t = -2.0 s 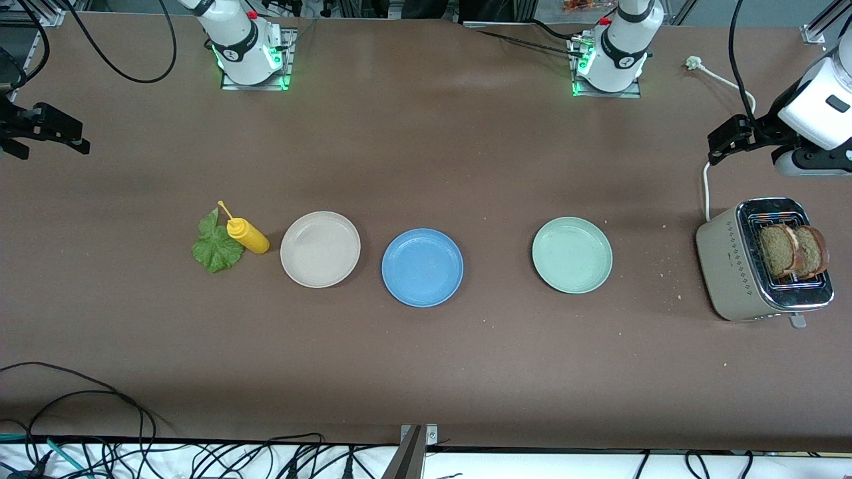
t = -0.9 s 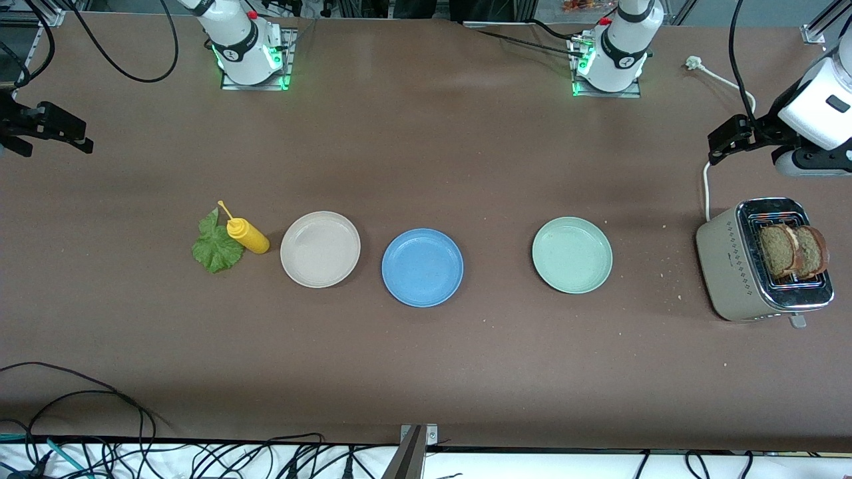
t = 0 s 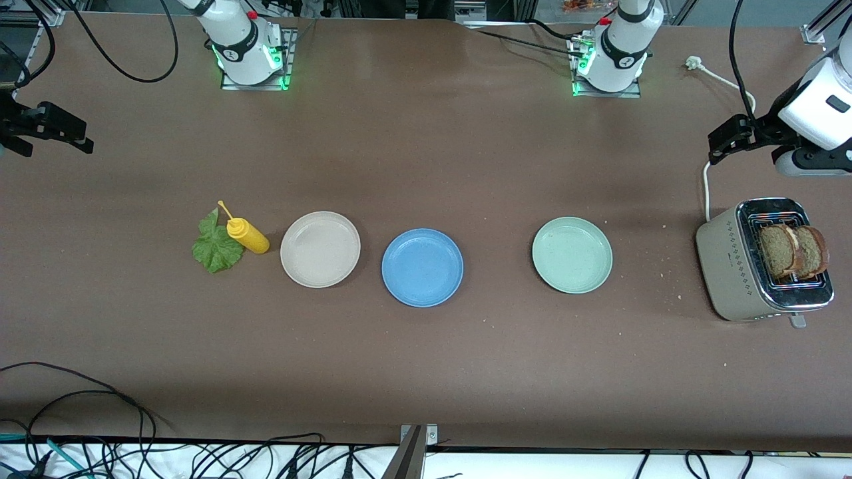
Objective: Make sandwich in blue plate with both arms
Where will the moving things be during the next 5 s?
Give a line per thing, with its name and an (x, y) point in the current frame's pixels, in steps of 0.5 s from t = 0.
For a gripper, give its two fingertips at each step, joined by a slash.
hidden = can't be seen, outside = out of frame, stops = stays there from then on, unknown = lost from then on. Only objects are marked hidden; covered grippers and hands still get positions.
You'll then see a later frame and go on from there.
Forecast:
robot's left gripper: (712, 159)/(771, 159) (715, 156)/(773, 155) (711, 153)/(768, 154) (714, 154)/(770, 154) (714, 154)/(770, 154) (714, 154)/(770, 154) (714, 154)/(770, 154) (714, 154)/(770, 154) (714, 154)/(770, 154) (714, 155)/(770, 155) (728, 181)/(781, 178)

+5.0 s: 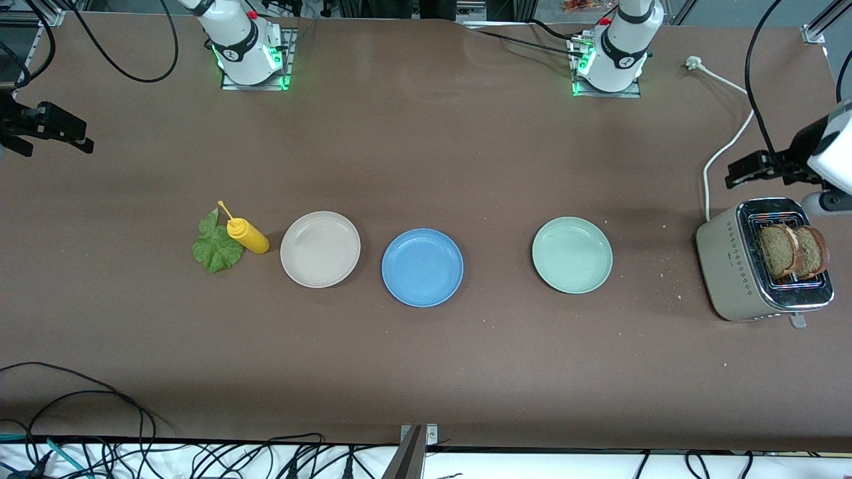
bread slice: (775, 251) (775, 251) (775, 251) (775, 251) (775, 251) (775, 251) (776, 247) (788, 229) (800, 212) (721, 225) (642, 239)
robot's left gripper: (728, 182)/(781, 179) (751, 216)/(799, 208) (750, 238)/(795, 228) (752, 250)/(794, 240) (761, 247)/(805, 237) (759, 253)/(800, 244) (776, 250)/(789, 247) (808, 231)/(814, 230) (825, 202)/(829, 202) (762, 211)/(766, 212) (686, 225)/(689, 226)

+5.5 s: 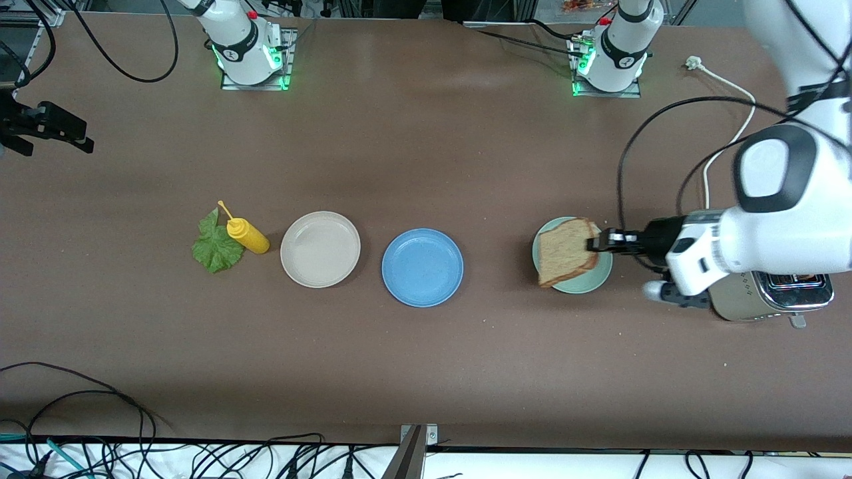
bread slice: (567, 251) (508, 256) (449, 261) (417, 264) stops
robot's left gripper: (589, 243)/(591, 244) (488, 251)/(490, 251) (435, 259)/(438, 259) (419, 253)/(421, 252) (419, 253)/(421, 252) (426, 260)/(432, 260) (438, 280)/(462, 278) (519, 322)/(547, 315) (609, 288)/(647, 289) (690, 218)/(738, 222) (724, 188)/(779, 190)
robot's right gripper: (33, 150)/(89, 148) (33, 150)/(89, 148) (33, 150)/(89, 148) (33, 150)/(89, 148) (33, 150)/(89, 148) (33, 150)/(89, 148) (33, 150)/(89, 148) (37, 152)/(92, 149) (99, 197)/(144, 195) (151, 239)/(189, 236) (181, 249)/(214, 246)

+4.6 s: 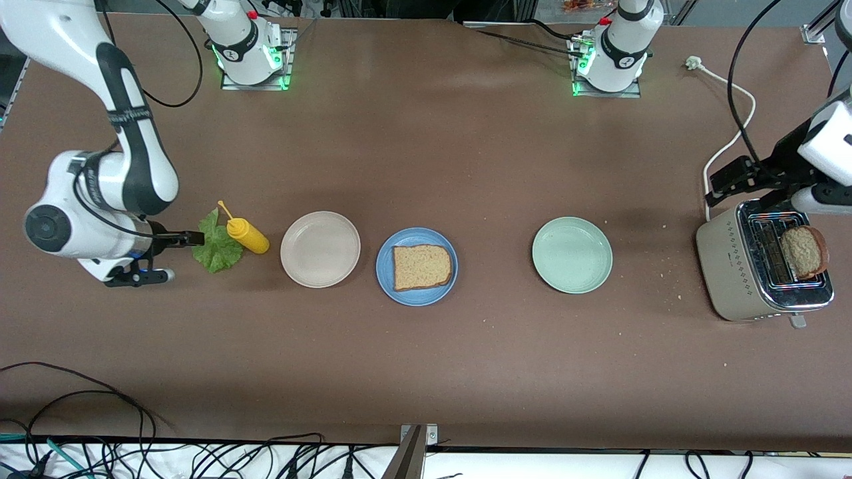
green lettuce leaf: (217, 243) (217, 243) (218, 241) (197, 236) (165, 228) (189, 216) (282, 227) (383, 251) (419, 265) (410, 270) (407, 271)
robot's left gripper: (706, 204)/(755, 208) (731, 181)/(786, 184) (731, 160)/(785, 160) (730, 149)/(785, 144) (734, 153)/(788, 146) (722, 147)/(776, 141) (705, 149)/(759, 146) (705, 146)/(760, 144) (707, 145)/(762, 143) (714, 145)/(770, 142) (717, 145)/(772, 141)
robot's right gripper: (162, 244)/(199, 242) (184, 248)/(215, 246) (203, 248)/(209, 247) (194, 254)/(195, 254) (153, 234)/(155, 234) (168, 218)/(170, 218) (264, 229)/(266, 229) (372, 249)/(374, 250) (409, 262)/(411, 263) (396, 262)/(420, 271) (358, 251)/(396, 262)

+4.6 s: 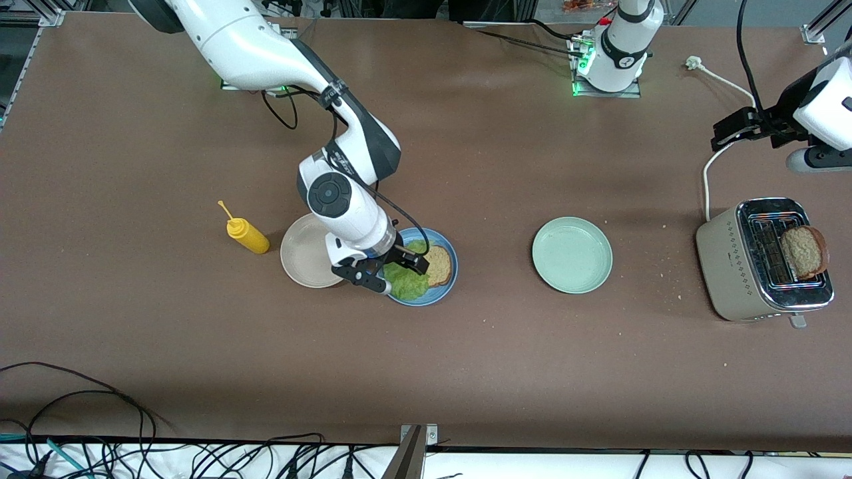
yellow mustard bottle: (246, 234) hidden hidden (246, 234) (246, 234) (246, 234) (246, 234) (247, 234) (248, 235) (250, 237) (280, 247)
robot's right gripper: (390, 259)/(420, 271) (334, 246)/(374, 254) (217, 228)/(263, 223) (148, 215)/(188, 199) (145, 226)/(167, 199) (189, 255)/(200, 222) (222, 255)/(226, 220) (243, 248)/(243, 212) (257, 247)/(255, 221) (264, 242)/(263, 235) (278, 247)/(277, 240)

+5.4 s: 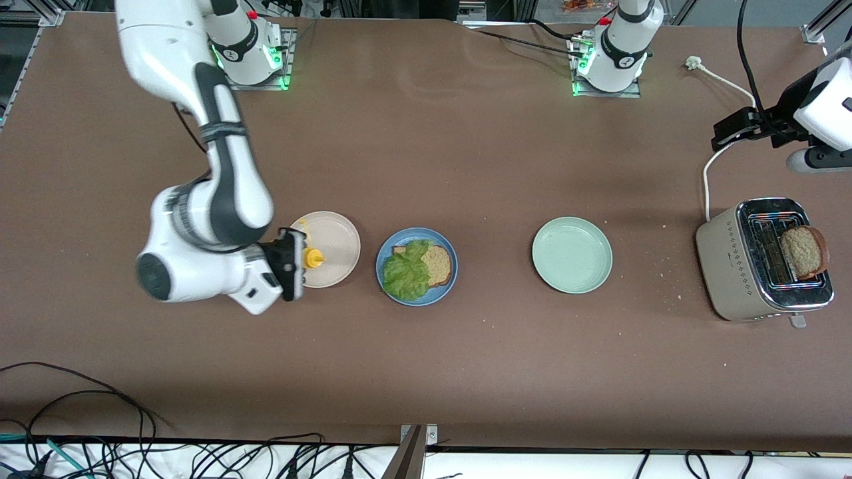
yellow mustard bottle: (310, 257) (316, 250) (321, 244) (321, 238) (308, 230) (293, 224) (255, 229) (218, 235) (230, 234) (246, 233) (248, 234)
robot's left gripper: (715, 145)/(771, 142) (715, 145)/(771, 142) (715, 145)/(771, 142) (715, 145)/(771, 142) (715, 145)/(771, 142) (717, 150)/(771, 146) (767, 193)/(818, 182) (788, 215)/(838, 209) (789, 232)/(833, 227) (791, 236)/(834, 231) (788, 238)/(822, 235)
robot's right gripper: (310, 258)/(310, 253) (330, 260)/(330, 255) (350, 249)/(350, 245) (343, 254)/(343, 249) (335, 244)/(336, 239) (293, 248)/(293, 243) (242, 246)/(241, 240) (230, 235)/(228, 230) (249, 230)/(247, 226) (259, 230)/(257, 226) (258, 239)/(253, 225)

